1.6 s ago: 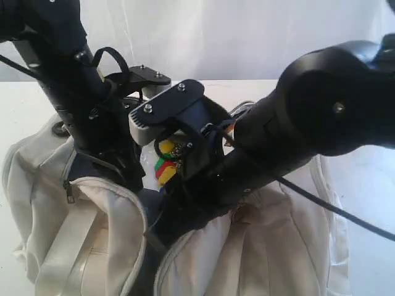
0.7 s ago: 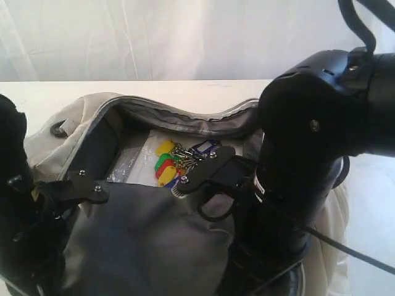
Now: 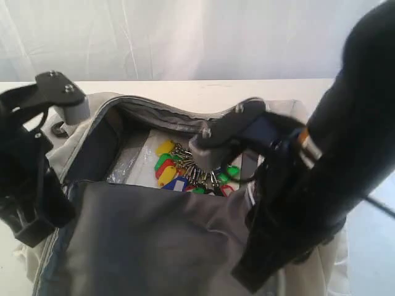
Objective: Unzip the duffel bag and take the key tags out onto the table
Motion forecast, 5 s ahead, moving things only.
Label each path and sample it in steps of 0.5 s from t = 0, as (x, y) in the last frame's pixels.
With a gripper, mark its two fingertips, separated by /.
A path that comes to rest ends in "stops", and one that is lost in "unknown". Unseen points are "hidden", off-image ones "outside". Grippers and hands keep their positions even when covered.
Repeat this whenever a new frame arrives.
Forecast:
ring of colorful key tags: (196, 169) (196, 169) (196, 169) (196, 169) (196, 169) (189, 169) (171, 171) (165, 173) (162, 174) (172, 168) (217, 137)
robot's left gripper: (60, 206)/(68, 217) (64, 163)/(74, 173) (30, 214)/(39, 225) (26, 237)/(35, 249) (28, 237)/(37, 248) (28, 238)/(37, 249) (29, 240)/(39, 251) (29, 240)/(39, 251) (29, 240)/(39, 251) (31, 238)/(40, 249) (31, 237)/(41, 248)
robot's right gripper: (257, 261)/(274, 238) (238, 118)/(261, 100) (176, 138)/(187, 130) (179, 159)/(197, 152) (209, 156)/(236, 157) (187, 158)/(211, 163) (171, 153)/(183, 158) (159, 166)/(172, 169) (161, 170)/(164, 171) (175, 141)/(177, 141) (186, 127)/(189, 126)

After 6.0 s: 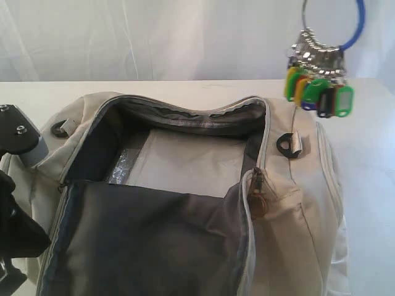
ring of colorful key tags: (322, 63) (375, 125) (373, 185) (364, 209) (353, 209) (349, 206) stops
robot's left gripper: (35, 232)/(44, 243) (36, 231)/(45, 242) (36, 231)/(45, 242) (36, 231)/(45, 242) (36, 231)/(45, 242) (38, 227)/(48, 238) (39, 226)/(49, 237) (40, 226)/(49, 237) (40, 225)/(50, 236) (24, 210)/(34, 219) outside
robot's right gripper: outside outside outside (378, 162)/(381, 162) (312, 155)/(315, 156) (292, 160)/(296, 161) (317, 153)/(347, 152) (387, 137)/(392, 136) outside outside outside

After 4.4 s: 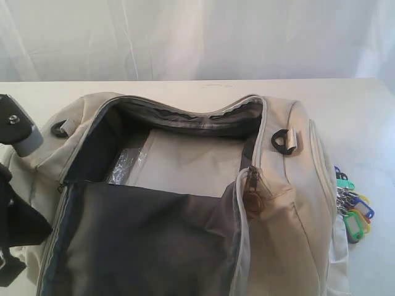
robot's left gripper: (36, 220)/(45, 230) outside outside outside outside outside outside outside outside outside outside

